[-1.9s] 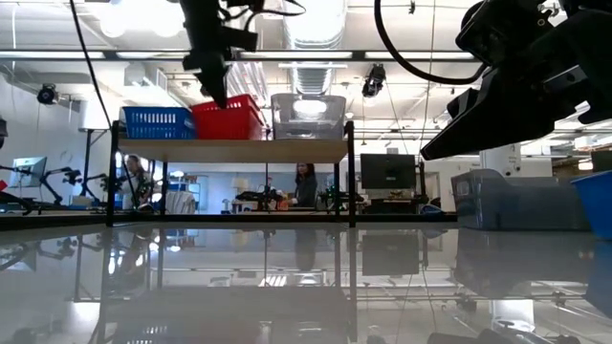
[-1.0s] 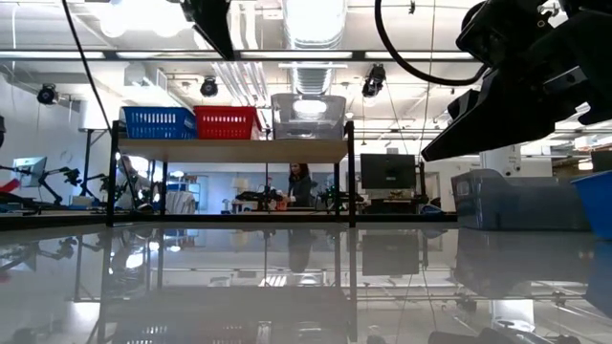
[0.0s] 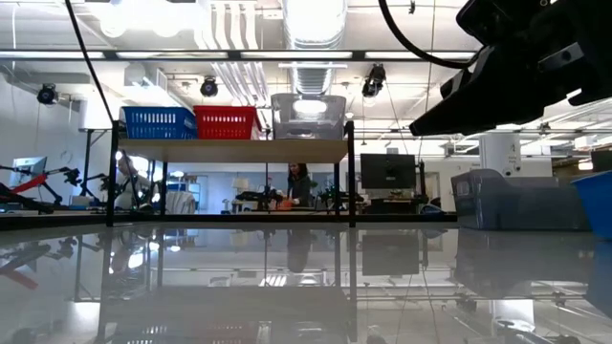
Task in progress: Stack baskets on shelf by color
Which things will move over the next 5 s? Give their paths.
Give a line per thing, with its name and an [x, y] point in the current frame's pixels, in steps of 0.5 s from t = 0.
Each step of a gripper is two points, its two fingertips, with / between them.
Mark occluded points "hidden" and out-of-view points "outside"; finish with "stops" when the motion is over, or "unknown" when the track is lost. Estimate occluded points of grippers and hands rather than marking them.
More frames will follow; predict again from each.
translucent grey bin: hidden hidden hidden [157, 188] [270, 191] [270, 191] [270, 191] [275, 133] [291, 39] [306, 55] [309, 86]
robot's left gripper: outside outside outside [253, 181]/[253, 181] [308, 148]/[309, 146] [219, 42]/[222, 25] [145, 122]/[150, 109] [151, 144]/[156, 132] [160, 131]/[165, 118] [165, 131]/[171, 119] [165, 131]/[171, 119]
robot's right gripper: [415, 123]/[413, 124] [415, 123]/[413, 125] [415, 123]/[413, 124] [438, 111]/[435, 113] [434, 79]/[430, 83] [321, 73]/[319, 75] [251, 139]/[254, 142] [270, 137]/[270, 137] outside [309, 43]/[309, 43] [311, 55]/[311, 55]

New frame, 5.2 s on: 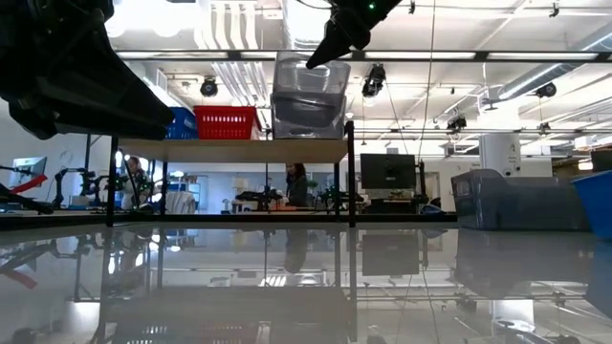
translucent grey bin: [310, 90] [309, 98] [309, 106] [304, 108] [298, 109] stops
blue slotted plastic basket: [602, 204] [602, 204] [602, 204] [602, 204] [602, 204] [602, 204] [602, 204] [602, 204] [433, 206] [265, 205] [233, 204]
robot's left gripper: [165, 131]/[171, 119] [165, 131]/[171, 119] [165, 132]/[171, 119] [165, 131]/[171, 118] [166, 130]/[172, 116] [177, 111]/[183, 99] [199, 83]/[205, 70] [199, 84]/[205, 71] [201, 77]/[207, 63] outside [189, 6]/outside
robot's right gripper: [311, 55]/[311, 55] [313, 56]/[314, 54] [359, 62]/[359, 62] [340, 91]/[340, 91] [374, 68]/[374, 68] [540, 69]/[540, 70] outside outside [433, 183]/[432, 183] [272, 142]/[256, 131] [489, 137]/[469, 138]

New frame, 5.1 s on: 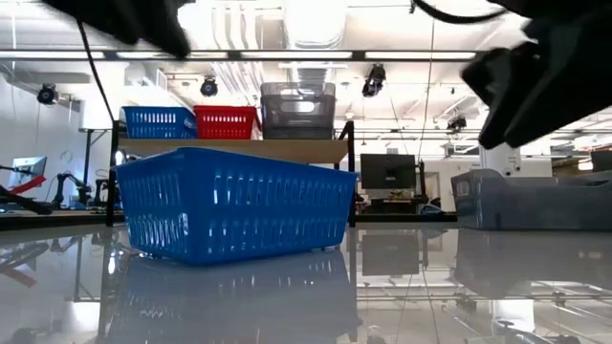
blue slotted plastic basket: [233, 204] [195, 199] [171, 95] [163, 45] [163, 74] [162, 94] [159, 102] [158, 113] [159, 118] stops
robot's left gripper: [185, 51]/[146, 40] [175, 198]/[147, 205] [164, 73]/[164, 73] [166, 19]/[166, 19] [149, 76]/[149, 76] [159, 90]/[159, 90] [164, 86]/[160, 87] [161, 78]/[159, 80] [160, 72]/[160, 72] [210, 40]/[206, 39] [243, 33]/[240, 31]
robot's right gripper: [504, 137]/[484, 140] [506, 138]/[493, 143] [505, 212]/[491, 209] [483, 250]/[472, 245] [472, 235]/[462, 230] [472, 235]/[462, 230] [471, 234]/[462, 230] [469, 185]/[464, 184] outside/[595, 0] outside outside

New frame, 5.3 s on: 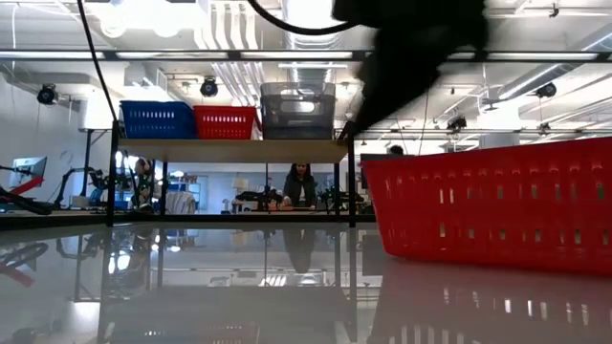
red slotted plastic basket: [512, 206] [503, 206] [494, 206] [378, 204] [349, 204] [349, 204] [341, 206] [330, 207] [327, 209] stops
robot's left gripper: outside [207, 21]/[203, 9] [274, 25]/[273, 0] outside outside [362, 54]/[374, 16] [376, 151]/[410, 109] [356, 167]/[364, 164] [341, 135]/[344, 133] [342, 160]/[355, 155] [340, 168]/[342, 167]
robot's right gripper: [343, 145]/[343, 145] [487, 113]/[487, 113] outside [298, 155]/[298, 155] [389, 36]/[389, 36] [537, 60]/[537, 60] [542, 70]/[542, 70] stops

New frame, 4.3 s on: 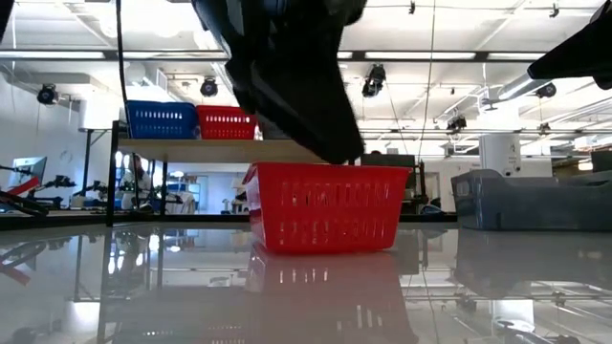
red slotted plastic basket: [327, 207] [321, 210] [323, 208] [298, 184] [235, 122] [216, 19] [222, 82] [227, 100] [228, 113] [228, 118] [228, 118]
robot's left gripper: [337, 158]/[350, 153] [342, 165]/[344, 165] [337, 162]/[347, 157] [335, 187]/[338, 187] [253, 104]/[253, 104] [222, 9]/[222, 9] [221, 70]/[221, 70] [231, 89]/[231, 89] [232, 86]/[232, 87] [233, 68]/[234, 71] [247, 37]/[247, 36]
robot's right gripper: [541, 72]/[541, 72] [541, 72]/[541, 72] [541, 72]/[541, 72] [541, 72]/[541, 72] [541, 72]/[541, 72] [541, 74]/[541, 74] [541, 74]/[541, 74] [541, 74]/[541, 74] [541, 73]/[541, 73] [541, 73]/[541, 73] outside

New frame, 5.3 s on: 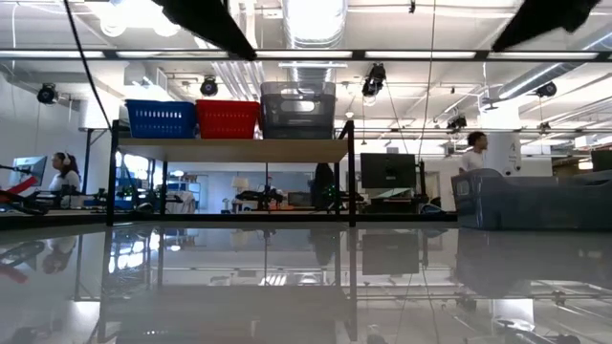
translucent grey bin: [534, 201] [534, 201] [534, 201] [534, 201] [529, 197] [492, 108] [401, 39] [309, 35] [300, 78] [300, 88] [301, 97]
robot's left gripper: [253, 55]/[252, 54] [191, 110]/[181, 108] [180, 120]/[173, 117] [181, 129]/[174, 127] [183, 127]/[176, 124] [186, 120]/[180, 116] [187, 119]/[181, 115] [191, 116]/[185, 112] stops
robot's right gripper: [496, 44]/[496, 44] [502, 124]/[507, 123] [457, 156]/[472, 154] [447, 189]/[462, 186] [473, 193]/[473, 193] outside outside [309, 18]/[309, 18] [313, 60]/[313, 60] [314, 60]/[313, 61] [322, 39]/[322, 43]

